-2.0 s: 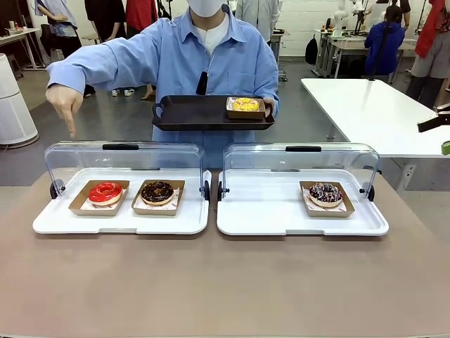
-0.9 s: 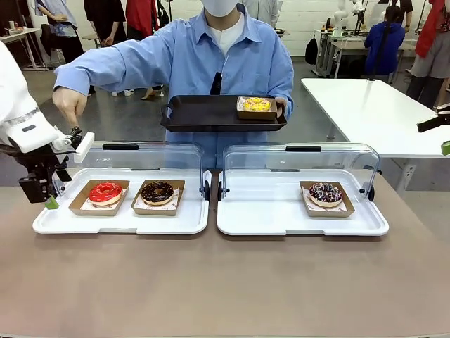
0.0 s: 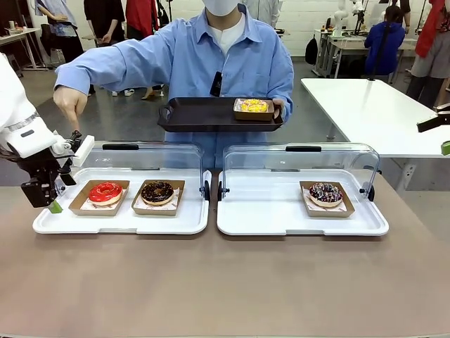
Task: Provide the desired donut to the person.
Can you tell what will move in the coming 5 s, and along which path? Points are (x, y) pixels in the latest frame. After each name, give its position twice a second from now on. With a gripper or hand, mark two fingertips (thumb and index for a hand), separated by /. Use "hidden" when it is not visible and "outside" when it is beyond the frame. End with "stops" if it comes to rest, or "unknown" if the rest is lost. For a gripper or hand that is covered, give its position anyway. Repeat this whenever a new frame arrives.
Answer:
red glazed donut in a paper box: (100, 197) (100, 197) (100, 197) (100, 197) (100, 197) (100, 197) (99, 197) (93, 198) (80, 187) (64, 156) (55, 138)
hand on the left: (79, 114)/(78, 135) (79, 115)/(79, 137) (78, 116)/(77, 138) (77, 117)/(77, 138) (78, 116)/(77, 137) (78, 115)/(77, 136) (80, 115)/(78, 136) (81, 113)/(80, 133) (98, 108)/(96, 127) (139, 105)/(135, 123) (166, 106)/(159, 120)
robot's left gripper: (58, 212)/(72, 187) (61, 212)/(75, 187) (66, 217)/(77, 195) (69, 218)/(80, 197) (72, 225)/(82, 206) (77, 222)/(84, 209) (80, 217)/(81, 214) (77, 213)/(78, 212) (40, 212)/(40, 212) (21, 176)/(22, 176) (20, 152)/(20, 152)

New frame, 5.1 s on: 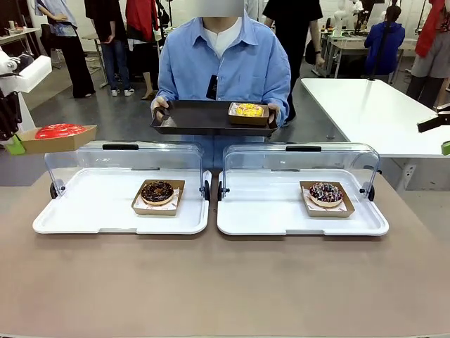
red glazed donut in a paper box: (56, 138) (57, 139) (57, 139) (57, 139) (74, 122) (124, 105) (166, 107) (176, 115) (176, 120) (174, 123) (172, 123)
black serving tray: (214, 118) (213, 120) (210, 132) (208, 136) (207, 135) (206, 134) (206, 132) (205, 130) (203, 129) stops
yellow glazed donut in a paper box: (248, 113) (250, 115) (252, 125) (251, 129) (250, 129) (250, 127) (250, 125) (248, 124) (247, 123) (245, 122) (243, 121)
hand on the left: (167, 106)/(159, 120) (162, 107)/(153, 120) (153, 116)/(141, 130) (150, 120)/(140, 136) (149, 119)/(139, 134) (147, 118)/(137, 133) (146, 117)/(138, 131) (145, 115)/(137, 129) (143, 115)/(136, 129) stops
hand on the right: (269, 106)/(271, 121) (272, 105)/(275, 123) (276, 112)/(280, 133) (275, 115)/(279, 136) (274, 116)/(279, 136) (274, 114)/(278, 134) (274, 112)/(278, 132) (273, 111)/(277, 130) (272, 110)/(276, 130) (271, 110)/(274, 129) (268, 108)/(271, 128)
robot's left gripper: (21, 153)/(21, 152) (22, 153)/(22, 153) (22, 153)/(22, 153) (22, 153)/(22, 153) (33, 141)/(33, 141) (90, 111)/(90, 110) (146, 114)/(146, 113) (154, 123)/(154, 123) (153, 130)/(156, 125) (151, 130)/(158, 120) (149, 130)/(160, 115)

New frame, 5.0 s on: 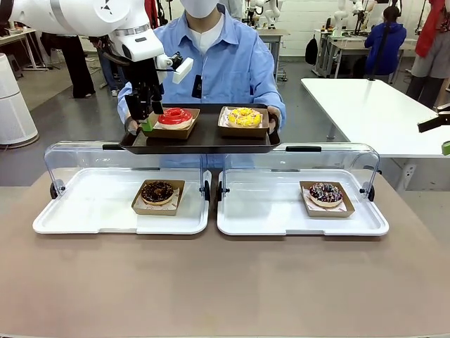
red glazed donut in a paper box: (172, 123) (170, 123) (169, 121) (176, 113) (199, 110) (238, 108) (284, 100) (319, 96) (349, 99) (369, 107) (382, 117)
black serving tray: (200, 129) (199, 128) (200, 127) (205, 118) (226, 115) (258, 111) (295, 99) (321, 93) (348, 96) (365, 103) (378, 113)
yellow glazed donut in a paper box: (243, 121) (242, 121) (242, 120) (245, 111) (258, 108) (282, 101) (303, 88) (313, 83) (333, 87) (348, 94) (361, 103)
hand on the left: (139, 115)/(134, 130) (138, 114)/(132, 129) (142, 112)/(134, 126) (150, 104)/(142, 119) (169, 105)/(163, 119) (205, 107)/(211, 117) (257, 102)/(270, 112) (306, 101)/(319, 107) (343, 105)/(354, 111) (366, 113)/(376, 118) (385, 125)/(392, 131)
hand on the right: (268, 108)/(271, 128) (267, 108)/(270, 128) (266, 107)/(269, 126) (266, 101)/(271, 119) (274, 99)/(281, 114) (291, 92)/(300, 102) (304, 79)/(311, 87) (308, 75)/(311, 80) (317, 81)/(323, 85) (332, 86)/(341, 89) (346, 92)/(354, 96)
robot's left gripper: (149, 130)/(160, 115) (146, 130)/(160, 113) (124, 133)/(142, 116) (44, 179)/(75, 154) (32, 185)/(62, 158) (34, 185)/(65, 158) (34, 185)/(65, 158) (4, 183)/(34, 153) outside outside outside

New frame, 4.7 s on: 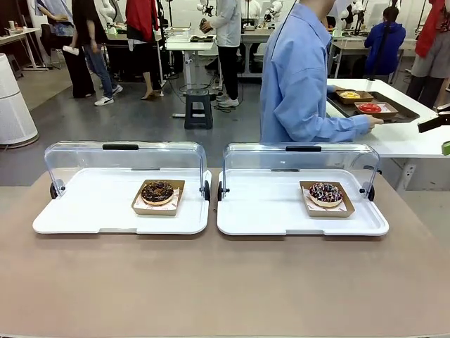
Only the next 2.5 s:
red glazed donut in a paper box: (375, 111) (386, 122) stops
black serving tray: (371, 107) (382, 118) stops
yellow glazed donut in a paper box: (354, 97) (366, 106) stops
hand on the left: (373, 117)/(383, 122) (393, 130)/(397, 137) (393, 132)/(398, 139) stops
hand on the right: (338, 87)/(348, 91) (351, 95)/(359, 99) (352, 99)/(360, 103) stops

